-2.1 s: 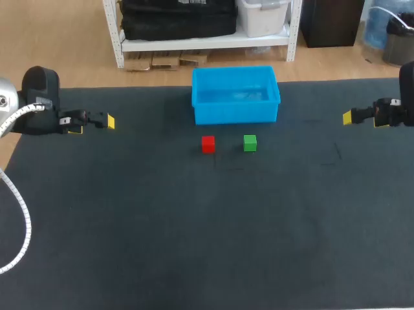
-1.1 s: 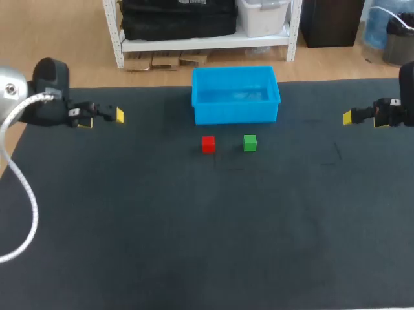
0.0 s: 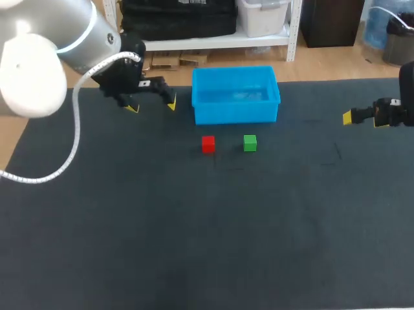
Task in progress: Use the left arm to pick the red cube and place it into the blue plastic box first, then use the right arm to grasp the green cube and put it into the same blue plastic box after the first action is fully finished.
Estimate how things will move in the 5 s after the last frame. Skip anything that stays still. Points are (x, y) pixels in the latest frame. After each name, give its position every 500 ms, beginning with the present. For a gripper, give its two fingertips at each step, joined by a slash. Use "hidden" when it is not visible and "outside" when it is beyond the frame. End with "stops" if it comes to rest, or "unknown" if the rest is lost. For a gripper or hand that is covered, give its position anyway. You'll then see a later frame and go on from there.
red cube: (208, 144) (208, 144) (208, 144) (208, 144) (208, 144) (208, 144) (208, 144) (208, 144) (208, 144) (206, 144) (207, 134)
robot's left gripper: (137, 109)/(170, 107) (138, 109)/(172, 107) (163, 112)/(199, 111) (179, 118)/(215, 116) (183, 123)/(219, 122) (185, 137)/(220, 135) (187, 143)/(221, 141) (189, 148)/(222, 146) (192, 148)/(215, 146) (198, 148)/(209, 147) (201, 140)/(212, 140)

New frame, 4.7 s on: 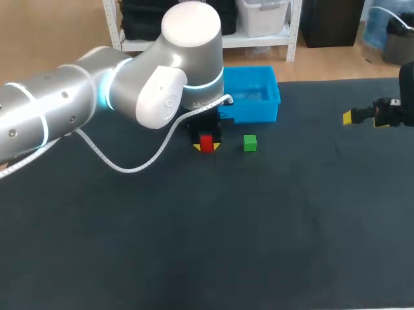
red cube: (206, 143) (208, 129) (203, 115) (198, 101) (196, 97) (196, 91) (200, 86) (208, 84) (214, 84) (216, 85) (215, 89)
robot's left gripper: (199, 147)/(211, 147) (200, 132)/(212, 132) (196, 116)/(208, 116) (192, 103)/(203, 105) (185, 99)/(197, 102) (185, 99)/(196, 101) (189, 83)/(199, 86) (201, 79)/(210, 82) (206, 87)/(216, 89) (209, 87)/(218, 89) (209, 92)/(218, 93)

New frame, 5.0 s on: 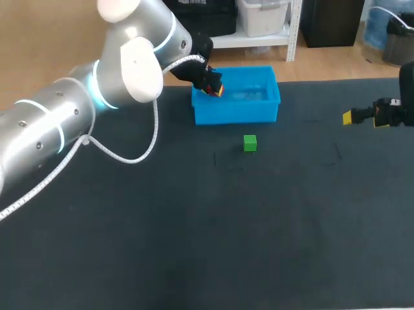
robot's left gripper: (209, 92)/(218, 93) (207, 87)/(227, 92) (206, 72)/(232, 79) (200, 64)/(228, 72) (181, 79)/(210, 89) (157, 107)/(188, 117) (146, 124)/(175, 134) stops
robot's right gripper: (345, 122)/(374, 124) (345, 122)/(374, 124) (345, 122)/(374, 124) (345, 122)/(374, 124) (345, 122)/(374, 124) (345, 122)/(374, 124) (345, 122)/(374, 124) (342, 123)/(371, 123) (301, 119)/(333, 118) (262, 123)/(299, 120) (263, 124)/(301, 120)

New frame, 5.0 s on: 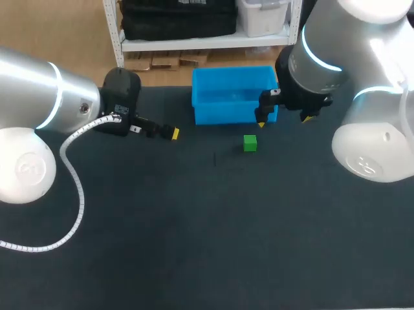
green cube: (250, 143) (250, 143) (250, 143) (250, 143) (250, 143) (250, 143) (251, 143) (254, 135) (256, 114) (258, 94) (259, 91)
robot's right gripper: (263, 124)/(301, 120) (256, 126)/(294, 119) (243, 126)/(279, 121) (242, 130)/(277, 128) (238, 143)/(272, 139) (237, 146)/(270, 143) (243, 146)/(262, 144) (248, 143)/(260, 142) (250, 113)/(262, 112) (250, 98)/(263, 98) (254, 91)/(266, 91)

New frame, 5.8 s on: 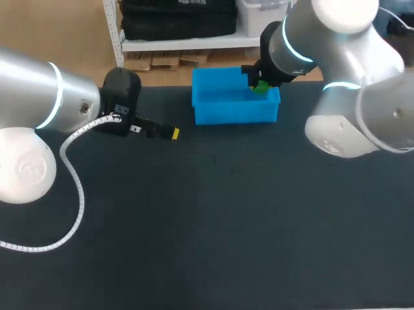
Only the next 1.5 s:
robot's right gripper: (253, 87)/(265, 87) (244, 80)/(255, 80) (242, 82)/(253, 82) (242, 85)/(252, 86)

